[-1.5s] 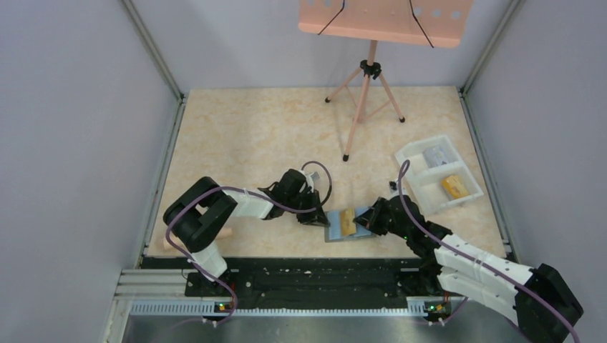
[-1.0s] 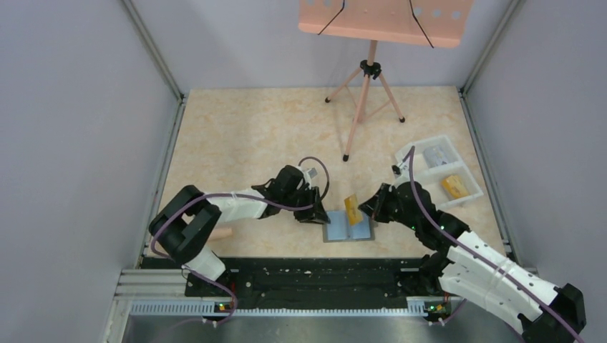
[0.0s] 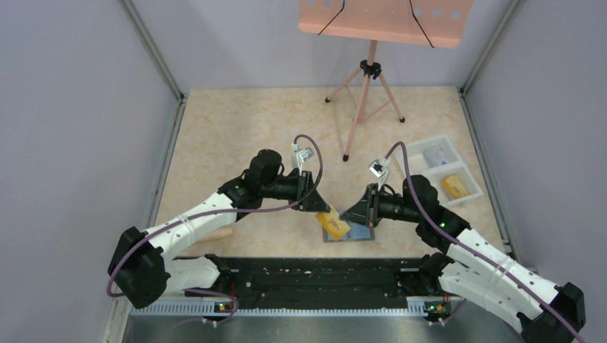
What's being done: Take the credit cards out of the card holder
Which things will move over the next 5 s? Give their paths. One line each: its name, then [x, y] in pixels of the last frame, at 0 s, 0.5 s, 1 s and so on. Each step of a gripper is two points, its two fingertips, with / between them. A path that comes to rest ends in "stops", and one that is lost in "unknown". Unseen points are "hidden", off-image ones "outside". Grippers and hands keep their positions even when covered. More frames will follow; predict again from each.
gold credit card: [333, 223] [334, 214] [336, 206] [336, 200] [336, 198] [348, 180] [392, 160] [435, 166] [449, 177] [456, 186] [457, 186]
robot's left gripper: [328, 209]/[330, 209] [331, 208]/[331, 208] [329, 193]/[329, 193] [328, 188]/[328, 188] [325, 187]/[325, 187] [311, 196]/[326, 191] [300, 200]/[318, 198] [289, 206]/[309, 207] [281, 203]/[302, 207] [275, 202]/[297, 207] [268, 202]/[292, 208]
robot's right gripper: [340, 215]/[340, 215] [340, 215]/[344, 213] [343, 209]/[346, 209] [344, 204]/[345, 204] [347, 201]/[347, 201] [355, 187]/[355, 187] [397, 162]/[397, 162] [442, 170]/[442, 170] [457, 177]/[457, 177] [461, 184]/[461, 184] [464, 186]/[464, 186]

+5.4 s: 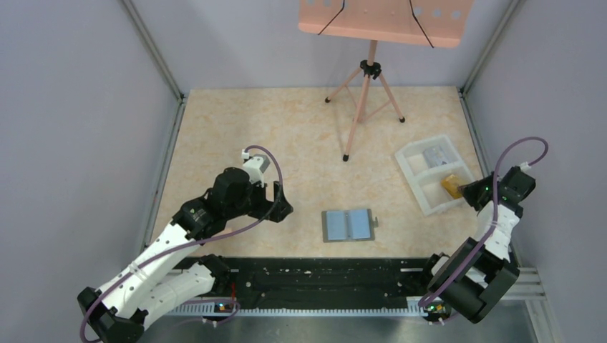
robot's right gripper: [460, 188]/[460, 188] [464, 188]/[464, 188] [464, 188]/[464, 188] [468, 189]/[469, 193] [473, 182]/[474, 183] [445, 185]/[445, 185] [441, 193]/[441, 193] [439, 190]/[439, 190] [441, 190]/[441, 190] [446, 188]/[446, 188] [448, 189]/[448, 189]

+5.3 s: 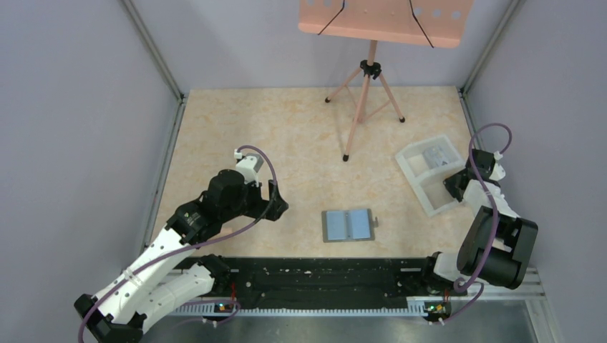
robot's left gripper: [261, 199]/[287, 205] [259, 198]/[284, 203] [247, 194]/[275, 198] [232, 191]/[261, 193] [231, 190]/[260, 192] [231, 190]/[260, 192] [231, 190]/[260, 192] [243, 195]/[269, 197] [273, 206]/[292, 208] [277, 206]/[296, 206] [263, 199]/[285, 198]
robot's right gripper: [447, 188]/[447, 188] [443, 166]/[443, 166] [365, 185]/[379, 190] [321, 219]/[343, 219] [323, 222]/[345, 220] [328, 224]/[343, 223] [333, 223]/[339, 222] [335, 220]/[342, 220] [346, 224]/[348, 224] [338, 214]/[354, 215] [332, 219]/[353, 219]

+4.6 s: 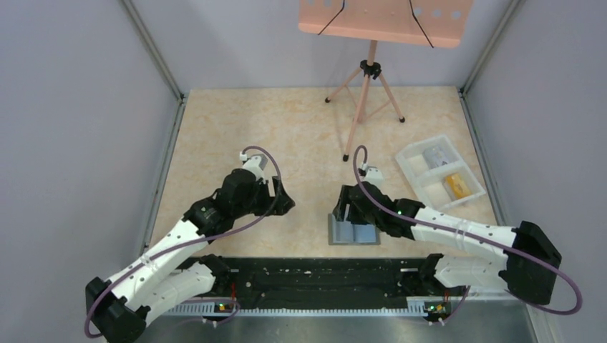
grey card holder with blue sleeves: [354, 228] [354, 228] [354, 228] [348, 228] [342, 230] [340, 232] [343, 233] [340, 232] [338, 234] stops
robot's left gripper: [273, 203]/[293, 202] [262, 199]/[284, 199] [261, 198]/[283, 198] [264, 200]/[285, 200] [285, 219]/[300, 219] [300, 224]/[307, 223] [306, 227]/[316, 225] [319, 225]/[319, 225] stops
robot's right gripper: [335, 211]/[353, 213] [334, 222]/[355, 221] [333, 222]/[353, 221] [334, 222]/[346, 222] [331, 224]/[335, 225] [338, 226]/[340, 226] [340, 226]/[341, 227] [336, 224]/[337, 225] [336, 215]/[345, 219] [325, 226]/[339, 227] [315, 232]/[331, 232]

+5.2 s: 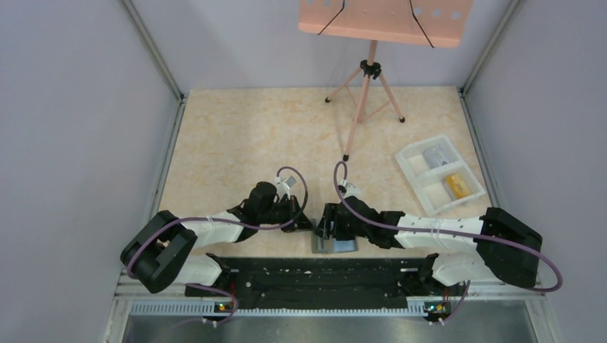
robot's left gripper: [316, 228]/[316, 228] [316, 227]/[316, 227] [315, 227]/[315, 227] [315, 227]/[315, 227] [313, 226]/[313, 226] [302, 219]/[310, 217] [302, 211]/[308, 210] [312, 216]/[316, 215] [323, 232]/[327, 231] [326, 234]/[331, 233] [330, 234]/[330, 234]
robot's right gripper: [315, 232]/[329, 232] [322, 230]/[336, 230] [329, 229]/[346, 229] [324, 227]/[345, 225] [323, 226]/[345, 223] [317, 226]/[330, 224] [322, 231]/[326, 231] [321, 230]/[324, 230] [337, 223]/[340, 223] [344, 230]/[346, 230] [344, 231]/[345, 231]

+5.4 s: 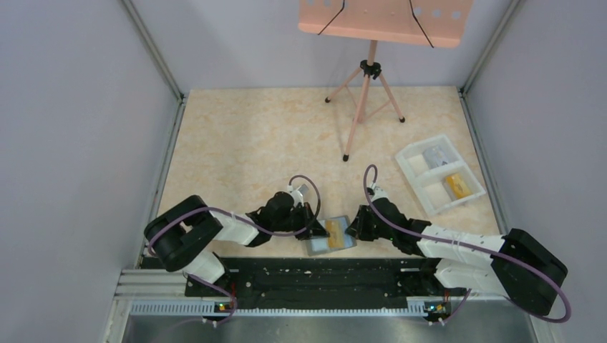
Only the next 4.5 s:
gold credit card: [335, 234] [325, 229] [316, 222] [312, 201] [321, 197] [323, 196] [328, 194] [328, 191] [345, 166] [397, 166]
robot's left gripper: [330, 234]/[330, 234] [321, 232]/[321, 232] [311, 224]/[311, 224] [307, 203]/[307, 203] [315, 201]/[315, 201] [319, 199]/[319, 199] [323, 198]/[323, 198] [324, 197]/[324, 197] [314, 201]/[319, 193] [291, 190]/[308, 187]
robot's right gripper: [346, 230]/[347, 231] [347, 230]/[348, 230] [348, 227]/[350, 227] [337, 213]/[341, 214] [339, 206]/[341, 207] [341, 204]/[342, 205] [339, 202]/[340, 203] [339, 198]/[339, 198] [351, 177]/[351, 177] [400, 160]/[400, 160]

